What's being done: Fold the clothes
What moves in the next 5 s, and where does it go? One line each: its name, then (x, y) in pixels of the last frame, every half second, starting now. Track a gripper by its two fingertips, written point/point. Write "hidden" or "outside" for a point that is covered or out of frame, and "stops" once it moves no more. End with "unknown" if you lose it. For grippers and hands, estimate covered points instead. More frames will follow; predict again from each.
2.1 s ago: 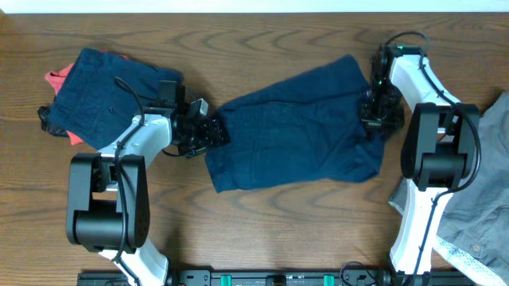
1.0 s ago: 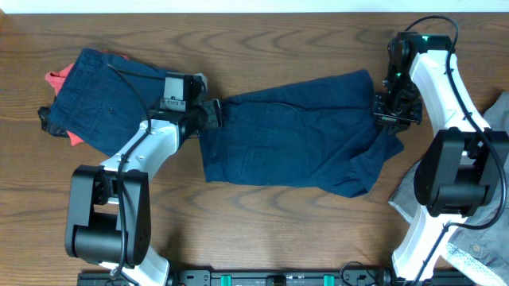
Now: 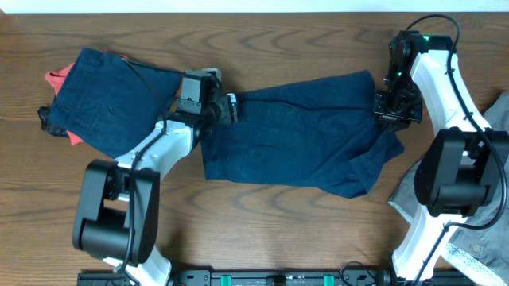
navy blue shorts: (299, 135) (299, 135) (299, 135) (299, 135) (299, 135) (300, 135) (302, 136) (300, 132) (297, 125) (293, 119) (293, 118)
robot's left gripper: (214, 106)/(239, 104) (215, 103)/(240, 101) (238, 111)/(241, 111) (237, 111)/(237, 111) (235, 112)/(236, 111) (235, 113)/(236, 113) (230, 118)/(231, 118) (228, 122)/(229, 122) (207, 121)/(208, 121) (189, 124)/(211, 111) (203, 128)/(225, 116)
robot's right gripper: (381, 130)/(389, 132) (381, 129)/(389, 131) (381, 128)/(389, 130) (380, 91)/(399, 97) (370, 95)/(389, 101) (378, 106)/(378, 106) (404, 97)/(406, 98) (412, 66)/(412, 66) (385, 37)/(385, 37) (352, 51)/(364, 51) (349, 89)/(362, 87)

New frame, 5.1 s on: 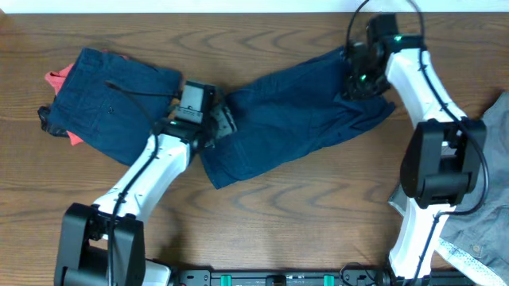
navy blue shorts: (293, 118) (293, 118) (297, 122) (297, 122) (299, 121) (302, 121) (297, 123) (276, 131) (265, 143) (273, 143) (281, 141)
robot's left gripper: (212, 130)/(234, 119) (222, 149)/(244, 140) (223, 149)/(245, 141) (211, 135)/(244, 125) (196, 154)/(226, 139) (227, 144)/(233, 142) (217, 136)/(217, 136) (220, 119)/(220, 119) (223, 111)/(224, 111) (237, 109)/(238, 109) (285, 107)/(286, 107)
robot's right gripper: (343, 97)/(357, 93) (366, 113)/(366, 113) (429, 131)/(432, 132) (375, 96)/(379, 97) (332, 108)/(336, 107) (332, 111)/(336, 110) (313, 130)/(314, 130) (253, 166)/(254, 165) (254, 161)/(261, 156) (318, 156)/(324, 154) (320, 165)/(327, 163)

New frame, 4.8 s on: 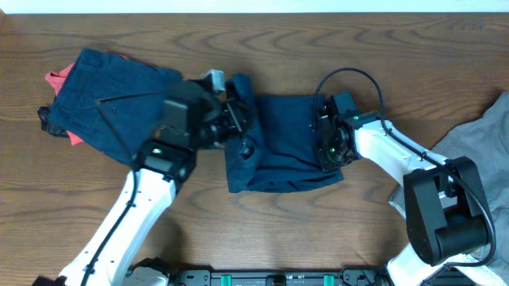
navy blue shorts: (278, 141) (285, 142) (291, 144) (292, 144) (289, 148) (290, 147) (294, 146) (296, 149) (297, 151) (215, 86) (142, 97)
robot's left gripper: (259, 108)/(260, 108) (307, 112)/(308, 112) (290, 96)/(300, 92) (250, 89)/(262, 87) (246, 125)/(258, 123) (253, 172)/(267, 168) (241, 117)/(274, 118) (242, 119)/(270, 124) (275, 136)/(276, 136) (177, 75)/(178, 75) (50, 137)/(81, 112)
robot's right gripper: (321, 165)/(327, 163) (319, 165)/(327, 163) (339, 155)/(349, 154) (318, 127)/(329, 126) (305, 179)/(316, 178) (336, 147)/(354, 147) (339, 135)/(359, 134) (340, 141)/(360, 139) (339, 144)/(359, 142) (340, 147)/(359, 146) (340, 148)/(360, 147)

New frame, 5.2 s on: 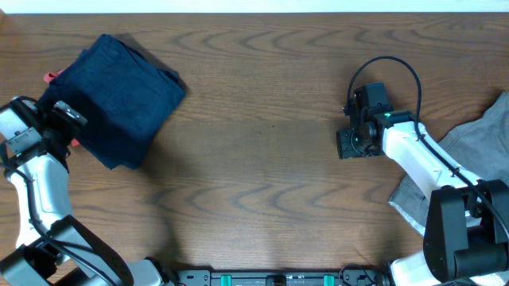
robot's left gripper: (43, 139)/(70, 110) (144, 96)/(177, 85) (178, 167)/(215, 162) (156, 174)/(198, 173) stops
robot's right gripper: (340, 149)/(360, 147) (316, 143)/(349, 141) (371, 128)/(409, 137) (392, 139)/(439, 143) (390, 182)/(437, 187) (386, 191)/(433, 196) (367, 165)/(416, 152) (355, 166)/(398, 154) stops

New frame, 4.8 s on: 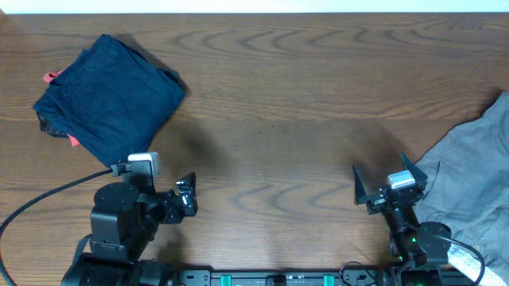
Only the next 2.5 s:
robot's left gripper: (153, 176)/(195, 175) (141, 183)/(184, 180) (139, 163)/(181, 162) stops

